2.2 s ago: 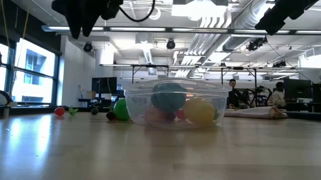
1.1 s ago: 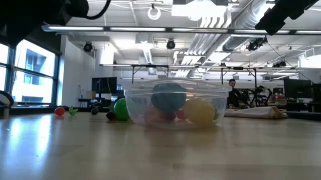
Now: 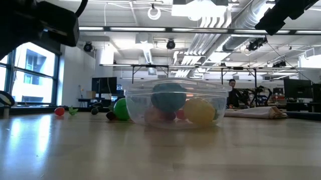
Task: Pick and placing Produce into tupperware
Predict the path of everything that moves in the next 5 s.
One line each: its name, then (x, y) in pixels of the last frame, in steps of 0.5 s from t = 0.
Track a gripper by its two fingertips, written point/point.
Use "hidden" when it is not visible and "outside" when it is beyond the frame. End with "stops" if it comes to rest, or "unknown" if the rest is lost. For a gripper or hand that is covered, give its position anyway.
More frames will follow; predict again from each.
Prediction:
light green toy fruit: hidden hidden hidden hidden hidden hidden hidden hidden (16, 89) (73, 71) (139, 60)
robot's left gripper: outside outside outside outside outside outside outside outside outside (69, 80)/(97, 75) (135, 62)/(154, 56)

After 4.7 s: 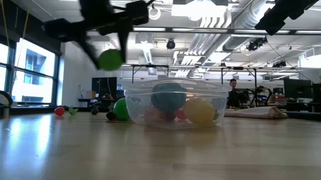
light green toy fruit: (111, 60) (158, 60) (174, 78) (178, 84) (182, 96) (186, 101) (188, 103) (190, 105) stops
robot's left gripper: (103, 69)/(126, 63) (151, 68)/(170, 62) (168, 86)/(188, 82) (168, 94)/(187, 91) (169, 93)/(192, 90) (165, 75)/(187, 72) (141, 59)/(161, 58) (131, 68)/(153, 69) (118, 76)/(140, 82) (108, 79)/(129, 86) (116, 90)/(138, 93)

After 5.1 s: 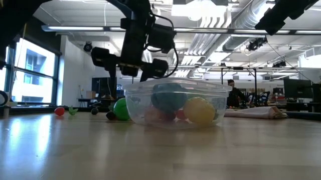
bright green toy vegetable: (124, 109) (121, 109) (122, 109) (122, 109) (121, 109) (121, 109) (120, 109) (120, 109) (120, 109) (120, 106) (131, 86)
dark toy berry: (111, 116) (106, 116) stops
robot's left gripper: (114, 93)/(137, 97) (111, 105)/(135, 108) (112, 111)/(136, 113) (112, 112)/(135, 114) (111, 112)/(135, 114) (111, 112)/(135, 114) (110, 112)/(134, 114) (112, 112)/(131, 114) (111, 112)/(129, 114) (112, 110)/(130, 112) (121, 87)/(137, 89)

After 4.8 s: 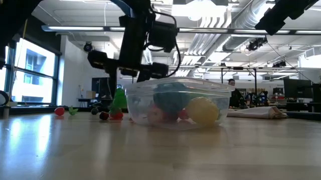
bright green toy vegetable: (121, 98) (146, 68) (164, 57) (172, 71) (178, 94) (177, 102) stops
robot's left gripper: (115, 99)/(132, 102) (136, 65)/(151, 65) (157, 68)/(175, 65) (166, 83)/(184, 80) (167, 88)/(190, 85) (164, 88)/(191, 84) (149, 67)/(169, 64) (141, 67)/(151, 67) (153, 67)/(160, 66) (144, 70)/(148, 72) (140, 82)/(143, 80)

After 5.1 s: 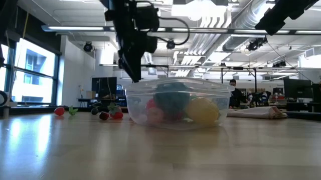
small red toy produce: (134, 117) (134, 117) (134, 117) (134, 117) (134, 117) (134, 117) (134, 117) (133, 116) (133, 116) (147, 93) (170, 62)
robot's left gripper: (138, 84)/(139, 81) (140, 94)/(138, 93) (137, 102)/(133, 103) (136, 106)/(133, 107) (138, 106)/(132, 108) (138, 113)/(132, 116) (138, 114)/(134, 116) (137, 114)/(134, 116) (137, 114)/(135, 115) (146, 97)/(146, 97) (177, 53)/(177, 49)

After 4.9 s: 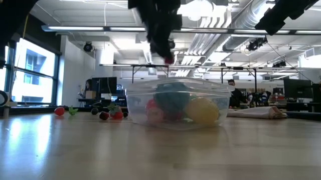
small red toy produce: (169, 60) (176, 70) (179, 79) (177, 89) hidden hidden hidden hidden hidden hidden hidden
robot's left gripper: (170, 63)/(170, 60) (186, 52)/(186, 47) (177, 87)/(175, 85) (177, 89)/(175, 87) (179, 89)/(176, 87) (168, 78)/(167, 74) (155, 56)/(158, 54) (135, 61)/(140, 60) (103, 78)/(111, 78) (91, 91)/(99, 92) (93, 94)/(102, 94)

